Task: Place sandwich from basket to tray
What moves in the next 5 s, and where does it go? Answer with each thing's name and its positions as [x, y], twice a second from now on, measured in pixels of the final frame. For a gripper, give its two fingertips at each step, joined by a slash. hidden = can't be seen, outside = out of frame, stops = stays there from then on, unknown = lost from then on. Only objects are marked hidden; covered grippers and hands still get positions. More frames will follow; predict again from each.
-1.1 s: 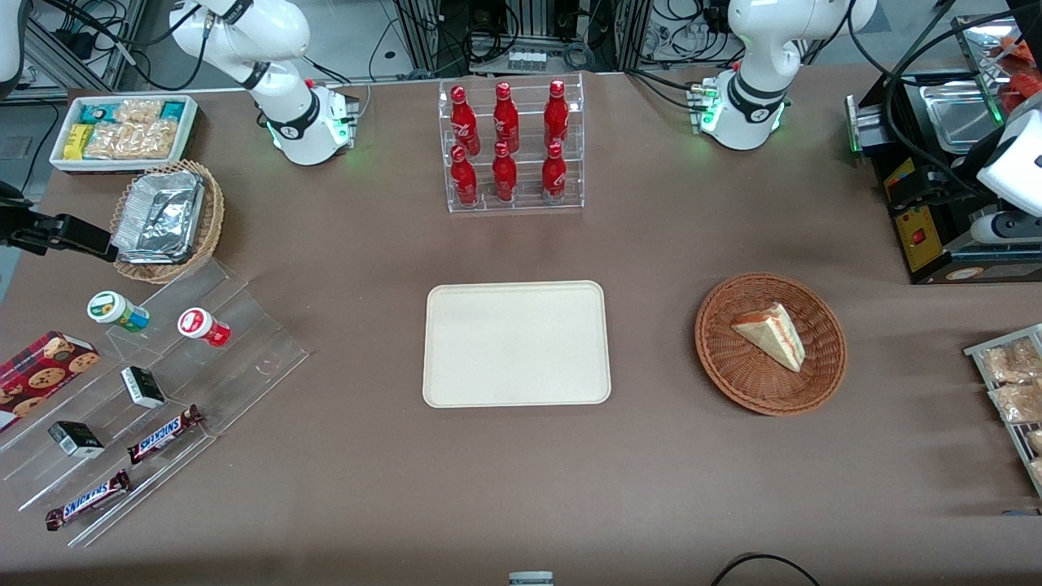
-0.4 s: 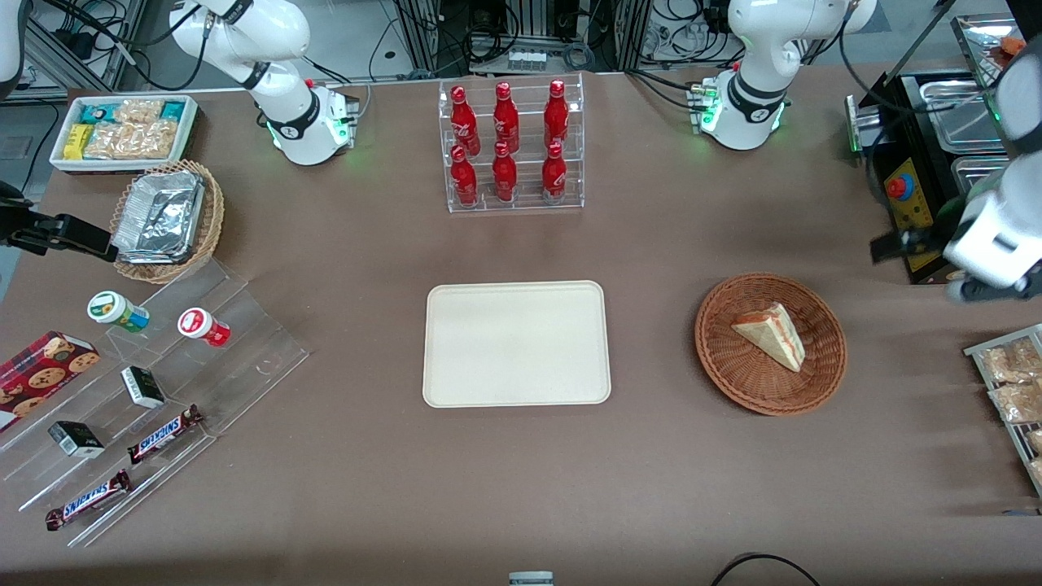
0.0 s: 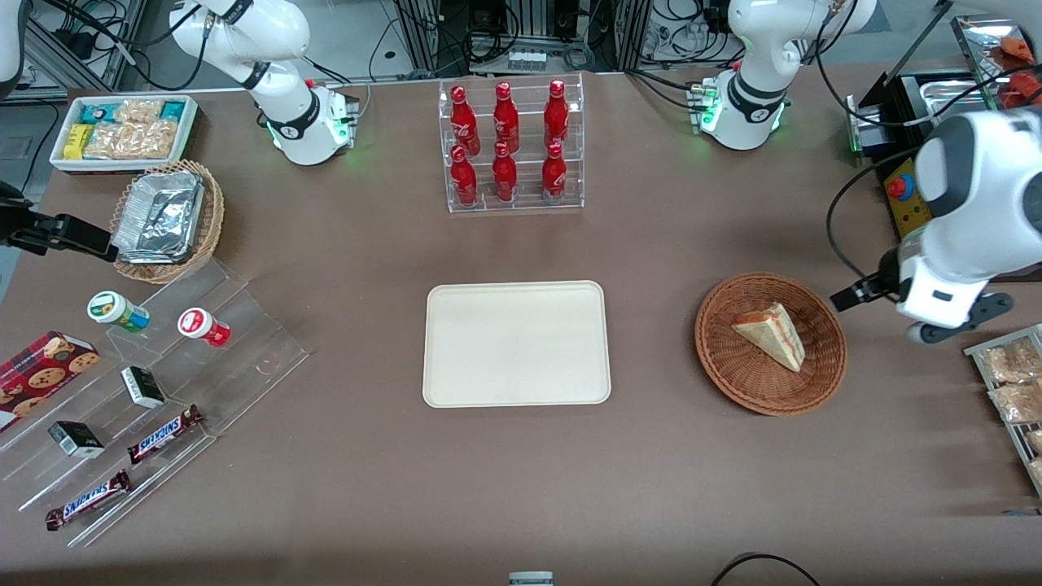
triangular sandwich: [773, 335] [773, 335] [773, 335] [773, 335] [773, 335] [729, 332] [674, 328] [619, 325] [555, 340] [522, 340] [512, 340]
gripper: [837, 304]/[884, 281] [785, 325]/[818, 295] [764, 323]/[795, 295] [759, 331]/[787, 303] [764, 326]/[776, 314] [776, 315]/[785, 307] [720, 282]/[732, 276] [607, 284]/[618, 281] [548, 310]/[555, 309] [515, 312]/[525, 312] [508, 316]/[519, 316]

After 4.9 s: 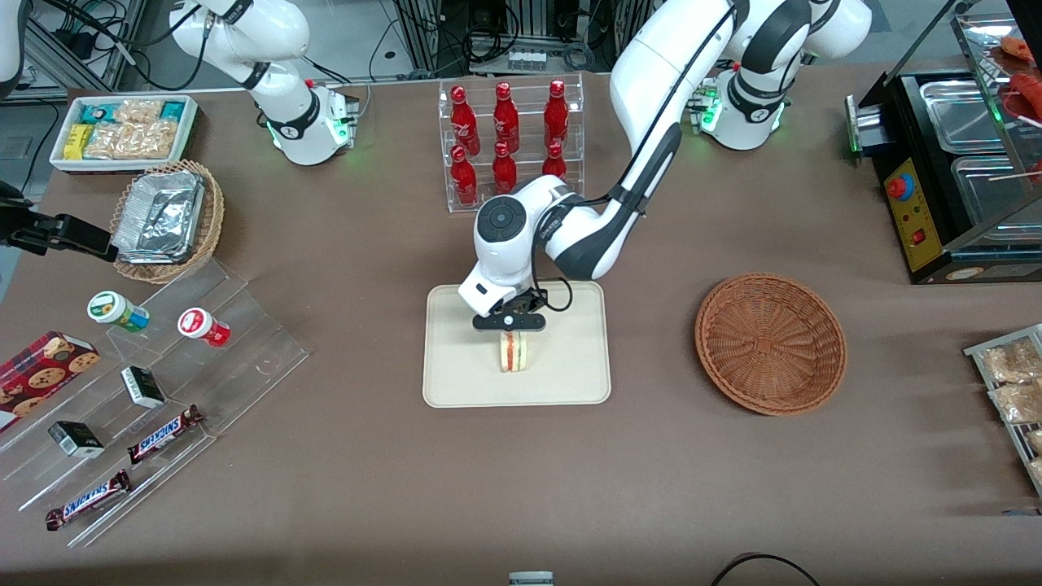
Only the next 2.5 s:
gripper: [509, 316]/[519, 315] [495, 318]/[524, 318] [516, 319]/[565, 309] [660, 301]/[715, 276] [818, 253]/[882, 237] [912, 218]/[980, 213]

